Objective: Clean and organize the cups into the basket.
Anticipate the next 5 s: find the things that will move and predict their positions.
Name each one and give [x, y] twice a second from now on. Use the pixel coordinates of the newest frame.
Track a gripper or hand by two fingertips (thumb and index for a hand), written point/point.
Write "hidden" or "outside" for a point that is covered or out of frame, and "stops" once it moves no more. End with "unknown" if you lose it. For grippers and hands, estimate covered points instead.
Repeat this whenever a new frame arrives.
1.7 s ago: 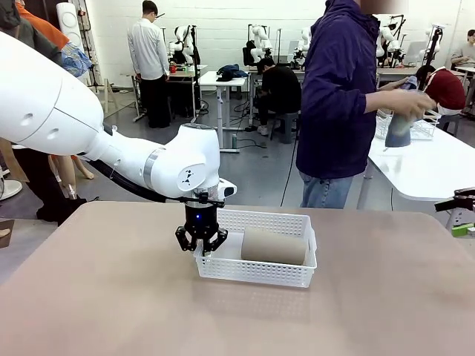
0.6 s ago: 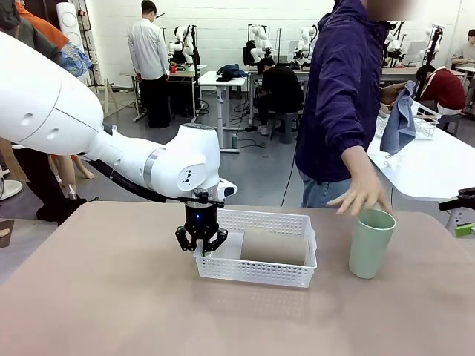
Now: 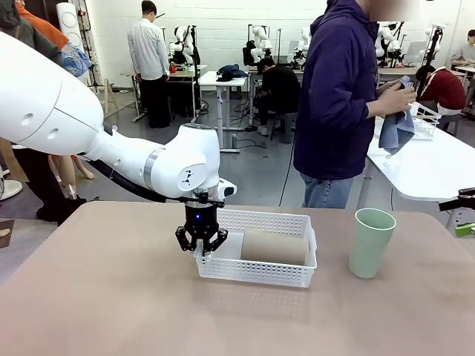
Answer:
green cup: [371, 243] [371, 243] [371, 243] [371, 243] [371, 243] [371, 243] [371, 243] [369, 242] [366, 241] [364, 240] [365, 234]
blue cloth: [397, 119] [387, 117] [377, 115] [377, 115] [378, 114] [383, 117] [389, 120] [395, 120] [400, 118] [392, 116] [393, 118]
hand on the left: [402, 85]/[414, 90] [391, 83]/[403, 86] [381, 82]/[392, 82] [382, 82]/[393, 82] [383, 82]/[394, 82] [391, 85]/[402, 88] [398, 88]/[410, 93] [403, 92]/[415, 98] [407, 96]/[419, 102] [402, 100]/[412, 107] [403, 100]/[413, 108]
hand on the right: [401, 81]/[406, 86] [390, 80]/[395, 86] [379, 80]/[384, 85] [380, 80]/[386, 85] [381, 80]/[387, 85] [387, 81]/[393, 86] [394, 81]/[400, 87] [396, 81]/[402, 86] [396, 80]/[402, 83] [385, 86]/[389, 92] [389, 86]/[393, 92]
robot's right gripper: [439, 207]/[454, 229] [416, 233]/[435, 255] [397, 246]/[415, 266] [397, 245]/[415, 266] [396, 245]/[413, 266] [387, 245]/[403, 265] [381, 235]/[394, 254] [368, 237]/[382, 256] [355, 240]/[370, 258] [346, 247]/[357, 260] [348, 248]/[355, 256]

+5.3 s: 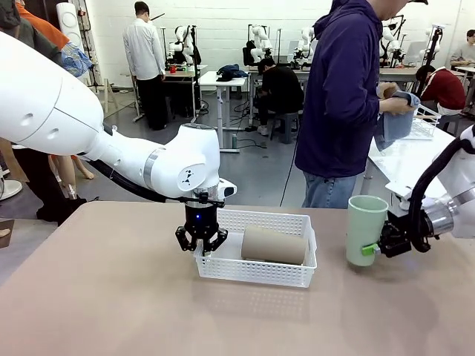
green cup: [366, 230] [354, 167] [344, 160] [317, 168] [297, 178] [291, 193] [285, 208] [280, 218] [275, 221] [271, 224] [271, 228]
blue cloth: [395, 119] [407, 110] [405, 106] [402, 119] [401, 124] [401, 118] [401, 112] [401, 109] [402, 112] [403, 115] [403, 116]
hand on the left: [405, 99]/[416, 108] [410, 88]/[422, 96] [404, 88]/[415, 98] outside outside outside outside outside outside outside outside
hand on the right: [394, 84]/[399, 90] [397, 75]/[407, 77] [389, 81]/[397, 82] outside outside outside outside outside outside outside outside
robot's right gripper: [349, 235]/[361, 248] [342, 178]/[347, 185] [335, 175]/[339, 182] [329, 182]/[331, 193] [301, 192]/[299, 202] [285, 202]/[286, 211] [290, 218]/[294, 226] [286, 232]/[291, 239] [282, 239]/[288, 245] [284, 234]/[290, 240] [290, 202]/[298, 211]

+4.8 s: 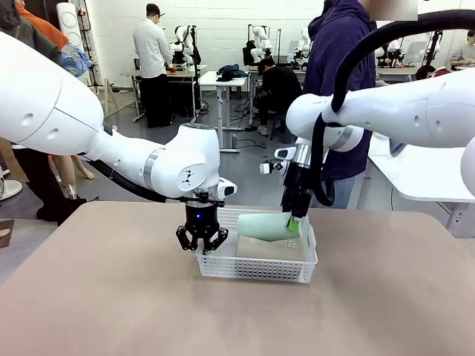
brown cup: hidden hidden hidden [393, 97] [396, 118] [385, 169] [374, 221] [369, 243] stops
blue cloth: [403, 116] hidden hidden [401, 121] [395, 123] [396, 124] [396, 125] [394, 125] [389, 125] [382, 119] [375, 114]
hand on the left: outside outside outside [418, 84]/[428, 93] [409, 94]/[415, 104] [400, 140]/[398, 152] [392, 186]/[381, 200] [390, 172]/[384, 185] [394, 118]/[401, 128] [388, 84]/[402, 89] [380, 83]/[390, 84]
hand on the right: outside outside outside [387, 88]/[391, 106] [390, 88]/[396, 104] [396, 90]/[401, 103] [403, 93]/[407, 102] [401, 90]/[406, 97] [394, 84]/[401, 89] [382, 81]/[390, 85] [372, 81]/[379, 86]
robot's right gripper: [285, 221]/[292, 228] [314, 177]/[323, 189] [372, 175]/[389, 195] [420, 193]/[432, 214] [425, 195]/[431, 213] [425, 195]/[432, 213] [425, 195]/[433, 213] [425, 195]/[433, 213] [425, 195]/[433, 213] [425, 195]/[433, 213] [419, 220]/[427, 237]

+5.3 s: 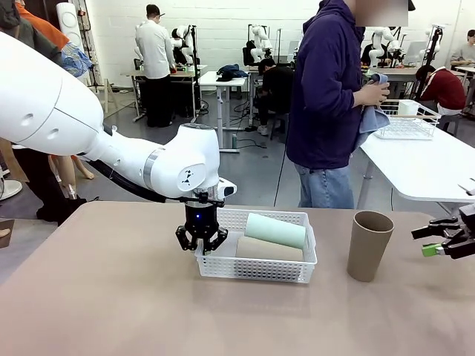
brown cup: [369, 245] [369, 245] [369, 245] [369, 245] [369, 245] [369, 245] [363, 243] [362, 243] [361, 234] [361, 194] [360, 174]
blue cloth: [372, 113] [377, 114] [382, 114] [390, 117] [394, 123] [396, 123] [407, 121] [410, 143] [412, 160] [414, 157] [419, 159]
hand on the left: [379, 84]/[389, 85] [383, 83]/[394, 85] [388, 83]/[400, 86] [402, 83]/[413, 86] [414, 81]/[425, 85] [430, 73]/[436, 76] [453, 74]/[461, 79] [437, 117]/[437, 127] [423, 152]/[419, 166] [426, 151]/[422, 163] outside
hand on the right: [370, 82]/[377, 86] [376, 81]/[382, 86] [381, 81]/[387, 85] [391, 84]/[397, 88] [396, 85]/[401, 90] [396, 85]/[401, 90] [407, 82]/[417, 86] [399, 100]/[404, 109] [393, 115]/[393, 127] outside outside
robot's right gripper: [413, 235]/[421, 250] [394, 238]/[404, 254] [386, 243]/[398, 260] [386, 243]/[397, 260] [374, 247]/[386, 265] [366, 245]/[378, 264] [351, 244]/[363, 262] [347, 251]/[350, 257] [347, 248]/[354, 259] [349, 209]/[355, 218] [347, 179]/[350, 187]

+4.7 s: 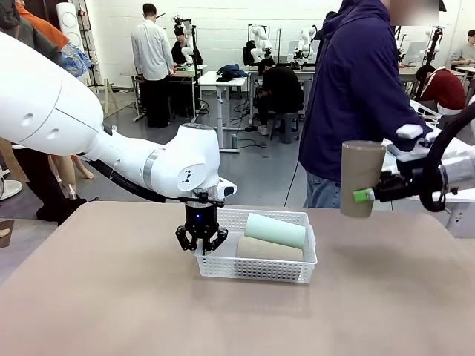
brown cup: [361, 178] [359, 172] [339, 169] [303, 195] [282, 207] [277, 208] [277, 216] [278, 225] stops
blue cloth: [416, 157] [421, 160] [427, 164] [431, 167] stops
hand on the left: [427, 151]/[425, 162] outside [438, 152]/[448, 159] [441, 154]/[451, 161] [438, 156]/[447, 163] [396, 163]/[398, 171] [364, 173]/[360, 182] [350, 182]/[347, 191] [348, 188]/[345, 197] [354, 192]/[351, 200] [360, 195]/[357, 203]
robot's right gripper: [348, 187]/[353, 195] [347, 179]/[350, 187] [341, 181]/[344, 190] [294, 202]/[293, 216] [294, 214]/[294, 223] [288, 213]/[287, 222] [290, 226]/[289, 239] [291, 226]/[291, 242] [288, 220]/[288, 237] [310, 170]/[315, 189] [360, 189]/[374, 214]

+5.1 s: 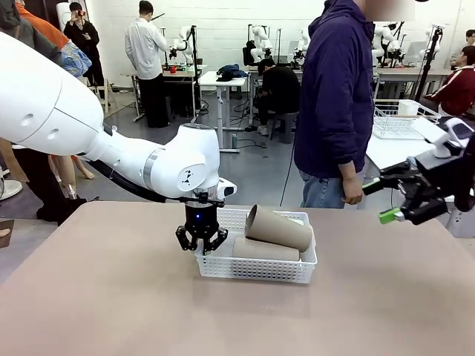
hand on the left: [361, 196]/[358, 203] [357, 199]/[353, 206] [359, 200]/[354, 207] [364, 199]/[360, 206] [365, 198]/[361, 206] [366, 197]/[361, 205] [358, 196]/[354, 204] [352, 191]/[348, 199] [348, 187]/[344, 195] [345, 191]/[341, 199] [353, 192]/[350, 200]
robot's right gripper: [367, 194]/[382, 219] [379, 198]/[394, 224] [376, 197]/[391, 224] [377, 197]/[392, 223] [377, 197]/[392, 223] [377, 197]/[392, 223] [377, 197]/[392, 223] [378, 197]/[393, 224] [447, 212]/outside outside outside

